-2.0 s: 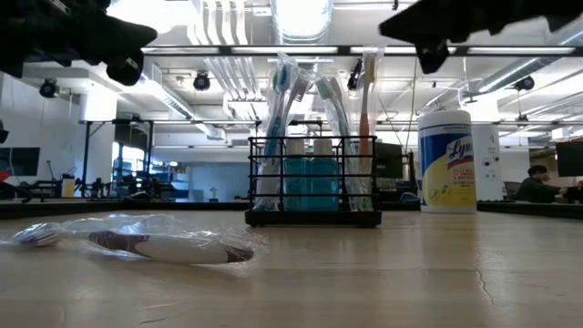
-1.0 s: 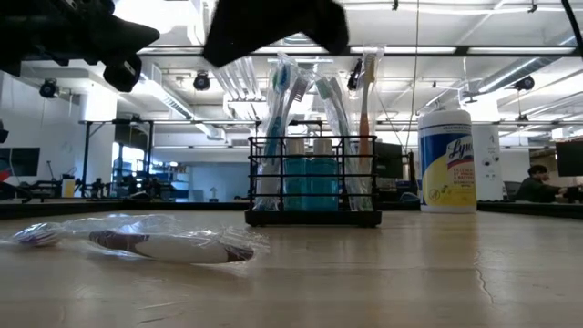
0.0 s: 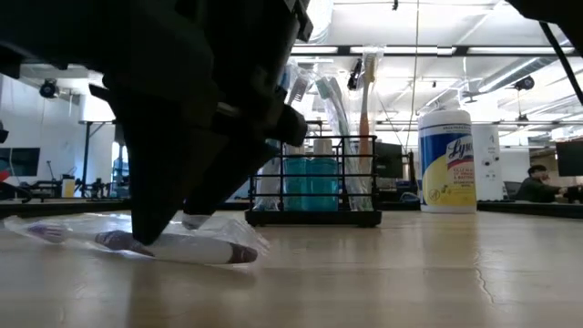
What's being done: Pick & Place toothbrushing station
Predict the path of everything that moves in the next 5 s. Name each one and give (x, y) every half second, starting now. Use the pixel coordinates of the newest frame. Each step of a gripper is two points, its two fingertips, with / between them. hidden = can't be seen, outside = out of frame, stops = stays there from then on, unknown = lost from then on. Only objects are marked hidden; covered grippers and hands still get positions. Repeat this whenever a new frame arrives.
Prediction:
wrapped purple and white toothbrush: (141, 241) hidden hidden hidden (329, 11) (308, 8) (295, 4) (277, 4) (253, 4) (228, 4) (169, 11)
robot's left gripper: (160, 52)/(159, 51) (160, 52)/(159, 51) (159, 55)/(158, 54) (160, 57)/(159, 56) (171, 48)/(170, 47) (204, 13)/(198, 6) outside outside outside outside outside
robot's right gripper: (151, 225)/(190, 218) (175, 221)/(177, 221) outside outside outside outside outside outside outside outside outside

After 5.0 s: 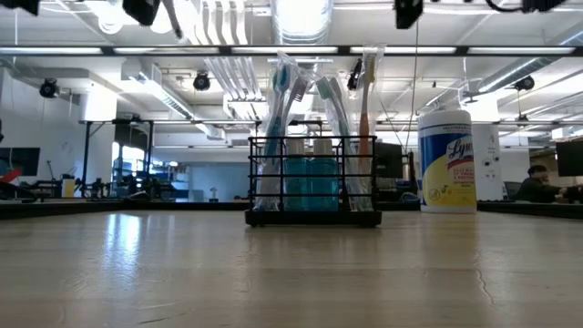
wrapped purple and white toothbrush: (169, 11) (123, 16) (121, 29) (169, 4) (237, 33) (252, 66) (263, 99) (267, 125) (266, 132) (265, 130) (261, 128)
robot's left gripper: outside outside (127, 17)/(123, 15) outside outside (262, 51)/(261, 50) (275, 94)/(274, 92) (279, 130)/(278, 129) (277, 122)/(273, 117) (269, 79)/(257, 62) (168, 4)/outside
robot's right gripper: outside outside (437, 23)/(437, 23) (438, 19)/(438, 19) (438, 20)/(438, 20) (438, 20)/(438, 20) (438, 19)/(438, 19) (438, 19)/(438, 19) (438, 21)/(437, 21) stops

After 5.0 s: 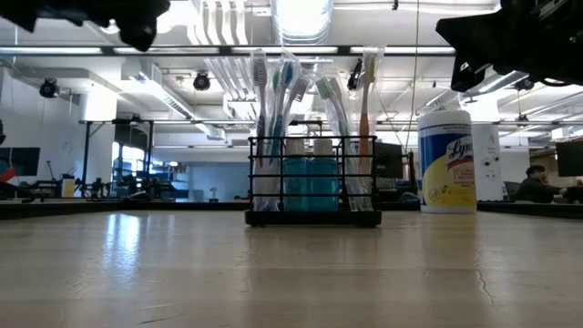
robot's left gripper: (168, 4)/outside (143, 44)/(143, 43) (145, 54)/(144, 53) (148, 55)/(148, 55) (147, 58)/(147, 57) (144, 55)/(143, 53) (136, 62)/(135, 61) (137, 64)/(136, 62) (137, 64)/(136, 63) (140, 61)/(139, 60) (147, 35)/(146, 34)
robot's right gripper: (437, 26)/(437, 26) (437, 26)/(436, 26) (428, 37)/(428, 37) outside outside outside outside outside/(18, 251) (137, 277)/(197, 264) (193, 268)/(207, 255) (184, 97)/(185, 98)

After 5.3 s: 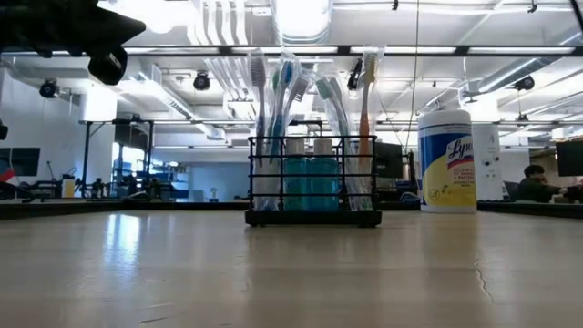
wrapped blue and white toothbrush: hidden hidden hidden hidden (338, 8) (324, 10) (309, 13) (304, 15) (305, 16) (313, 19) (331, 27)
robot's left gripper: (146, 37)/(145, 36) (146, 42)/(145, 41) (146, 45)/(145, 44) (157, 24)/(156, 23) outside outside outside outside outside outside outside
robot's right gripper: outside outside outside outside (312, 3)/(311, 6) (300, 3)/(299, 6) outside/(297, 0) (299, 14)/(300, 16) (302, 20)/(303, 22) (301, 15)/(302, 19) outside

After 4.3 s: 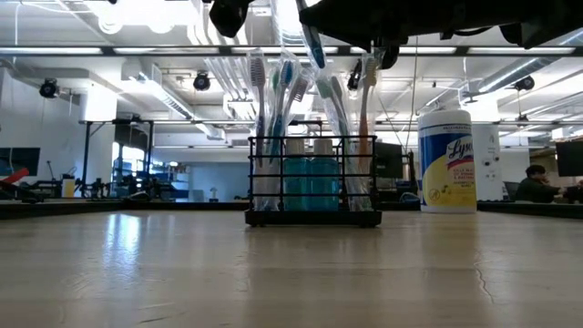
wrapped blue and white toothbrush: (305, 16) (324, 24) (342, 32) (356, 48) (364, 76) (371, 105) (356, 128) stops
robot's left gripper: outside outside outside (358, 28)/(359, 28) (359, 66)/(359, 66) (371, 101)/(371, 101) (353, 120)/(353, 120) (353, 112)/(357, 113) (338, 41)/(343, 28) outside outside
robot's right gripper: (302, 20)/(303, 22) outside outside outside outside outside outside outside outside outside outside

